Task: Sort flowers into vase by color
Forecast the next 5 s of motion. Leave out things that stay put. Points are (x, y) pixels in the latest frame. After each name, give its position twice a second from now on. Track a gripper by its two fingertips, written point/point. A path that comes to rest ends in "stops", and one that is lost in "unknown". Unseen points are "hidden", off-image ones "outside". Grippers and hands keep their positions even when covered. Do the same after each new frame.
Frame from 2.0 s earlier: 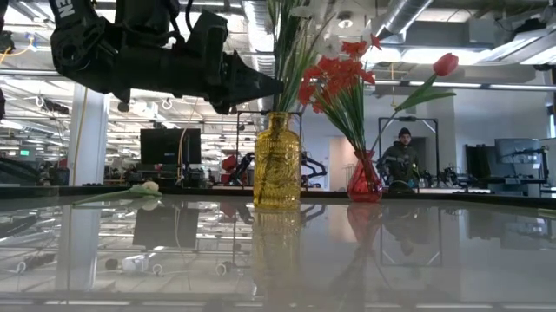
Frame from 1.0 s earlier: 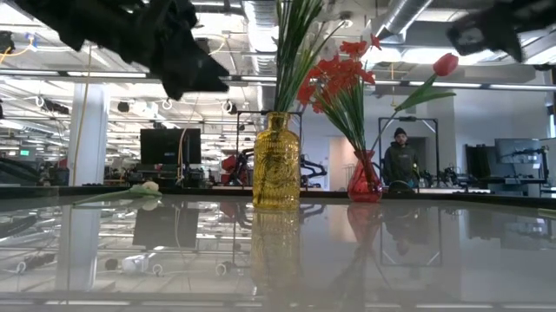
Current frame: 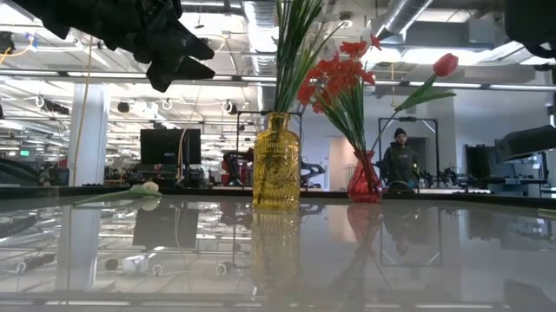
white tulip: (551, 212) hidden hidden hidden hidden hidden hidden hidden hidden (259, 33) (260, 39)
robot's left gripper: (214, 74)/(214, 57) (215, 51)/(210, 27) outside outside outside outside outside outside outside (259, 14)/(259, 14) (265, 26)/(265, 26)

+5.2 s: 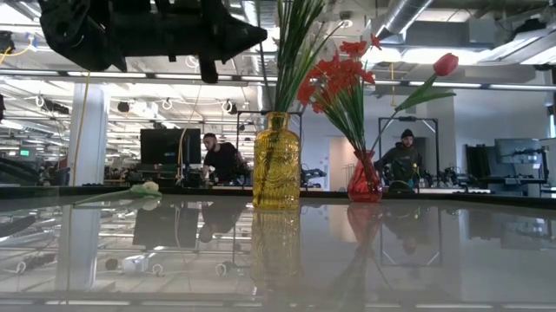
white tulip: (124, 194) (124, 194) (124, 194) (124, 194) (124, 194) (126, 194) (157, 166) (210, 97) (227, 46) (237, 11) (266, 18)
white tulip: (261, 43) (270, 76) (269, 85) stops
robot's left gripper: (266, 34)/(266, 34) (277, 71)/(277, 71) (277, 82)/(278, 80) (244, 91)/(247, 84) (124, 181)/(139, 179) (122, 202)/(136, 202) (144, 180)/(144, 180) (218, 101)/(218, 101) (239, 3)/(239, 3) outside outside

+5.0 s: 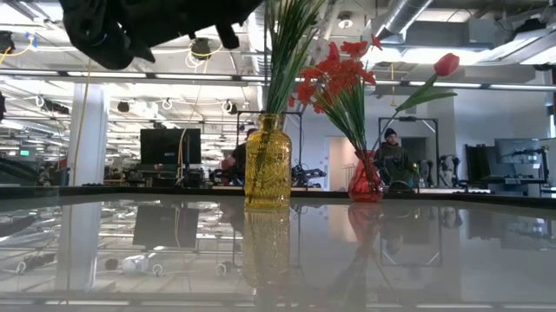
yellow glass vase: (268, 162) (268, 162) (263, 162) (257, 162) stops
white tulip: (266, 17) (266, 25) (264, 44) (262, 63) (261, 81) (260, 88) (254, 88) stops
white tulip: (271, 85) (271, 85) (269, 86) (266, 87) (264, 89) (266, 90) (260, 93) stops
robot's left gripper: outside (278, 3)/(278, 3) (288, 24)/(288, 24) (294, 53)/(294, 53) (276, 74)/(276, 74) (278, 83)/(278, 76) (254, 86)/(255, 77) (209, 74)/(207, 63) (178, 81)/(173, 70) (163, 70)/(161, 61) (156, 60)/(156, 58)
robot's right gripper: outside outside outside outside outside outside outside outside outside (395, 68)/(395, 69) (414, 108)/(414, 108)

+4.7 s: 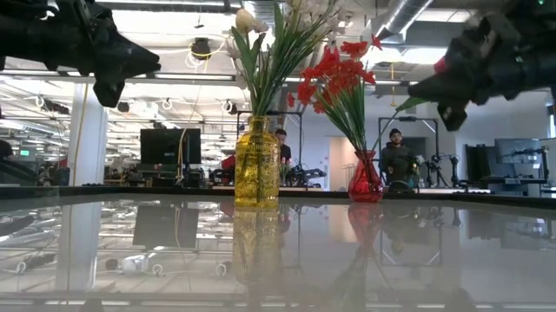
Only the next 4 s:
robot's left gripper: (160, 66)/(159, 61) (154, 75)/(154, 74) (153, 98)/(153, 98) (150, 109)/(150, 109) stops
robot's right gripper: (407, 91)/(407, 91) (417, 119)/(417, 120) (422, 136)/(422, 138) stops

